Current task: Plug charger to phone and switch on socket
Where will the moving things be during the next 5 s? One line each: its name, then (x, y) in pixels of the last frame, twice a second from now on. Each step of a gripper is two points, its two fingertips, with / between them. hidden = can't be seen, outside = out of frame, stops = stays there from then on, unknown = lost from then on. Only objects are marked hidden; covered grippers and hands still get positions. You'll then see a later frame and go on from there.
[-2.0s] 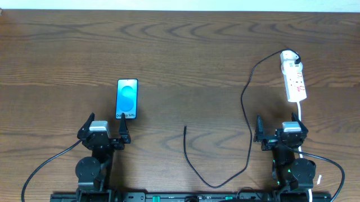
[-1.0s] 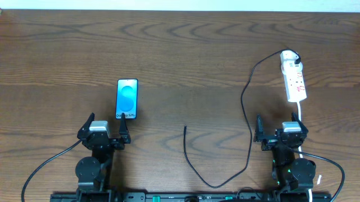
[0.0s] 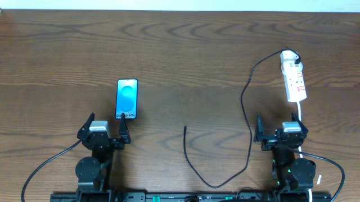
robot's left gripper: (95, 114)/(123, 115) (95, 114)/(123, 115) (95, 114)/(123, 115) (95, 115)/(124, 115) (93, 111)/(122, 112) (91, 100)/(121, 100) (90, 85)/(120, 85) (95, 81)/(123, 81) (104, 84)/(130, 84) (114, 88)/(139, 88) (118, 86)/(136, 87)

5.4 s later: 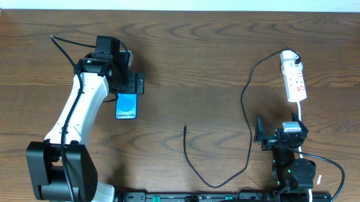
robot's left gripper: (117, 86)/(143, 86) (121, 91)/(145, 91) (127, 92)/(151, 92) (125, 86)/(148, 86) (120, 93)/(143, 94) (118, 94)/(141, 94) (112, 97)/(135, 96) (114, 102)/(137, 101) (114, 101)/(137, 102) stops

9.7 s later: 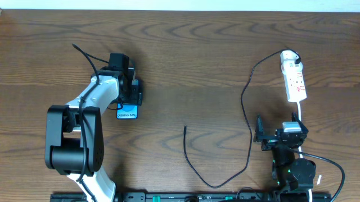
blue-screen smartphone: (128, 99) (128, 99) (128, 98) (128, 98) (128, 96) (128, 91) (138, 86) (158, 82) (170, 79) stops
robot's left gripper: (119, 99)/(138, 100) (119, 99)/(137, 100) (119, 99)/(137, 100) (119, 98)/(137, 100) (119, 98)/(137, 100) (116, 89)/(135, 90) (133, 85)/(151, 83) (155, 85)/(166, 75) (168, 86)/(173, 69) stops

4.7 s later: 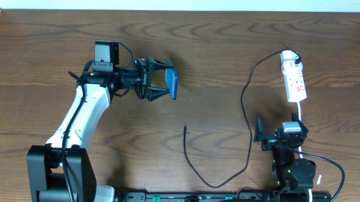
blue-screen smartphone: (172, 80) (172, 80) (172, 80) (172, 80) (172, 80) (172, 80) (172, 80) (172, 80) (172, 80) (171, 78) (171, 71)
robot's left gripper: (170, 88)/(173, 67) (170, 88)/(173, 67) (170, 88)/(173, 67) (170, 88)/(173, 67) (170, 88)/(173, 67) (170, 88)/(173, 67) (170, 88)/(173, 67) (170, 88)/(173, 67) (170, 88)/(173, 67) (168, 87)/(172, 67) (167, 74)/(172, 58)

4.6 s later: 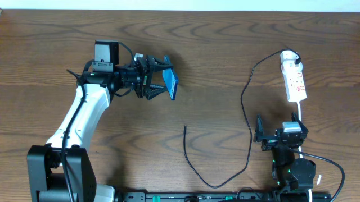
blue-screen smartphone: (170, 78) (171, 70) (172, 61) (173, 53) (173, 49) (173, 50) (174, 53) (176, 57) (179, 57) (184, 60) (186, 62)
robot's left gripper: (168, 85)/(172, 67) (167, 70)/(172, 55) (166, 67)/(172, 52) (170, 60)/(176, 45) (170, 56)/(176, 41) (170, 56)/(175, 40) (170, 56)/(175, 40) (174, 65)/(179, 46) (177, 65)/(182, 47) (181, 67)/(187, 50) (182, 69)/(189, 52)
robot's right gripper: (259, 116)/(291, 114) (259, 116)/(291, 114) (259, 116)/(291, 114) (260, 116)/(291, 114) (258, 115)/(290, 111) (254, 104)/(287, 91) (231, 84)/(250, 65) (219, 74)/(232, 59) (217, 75)/(230, 59) (203, 81)/(218, 69) (196, 80)/(215, 71)

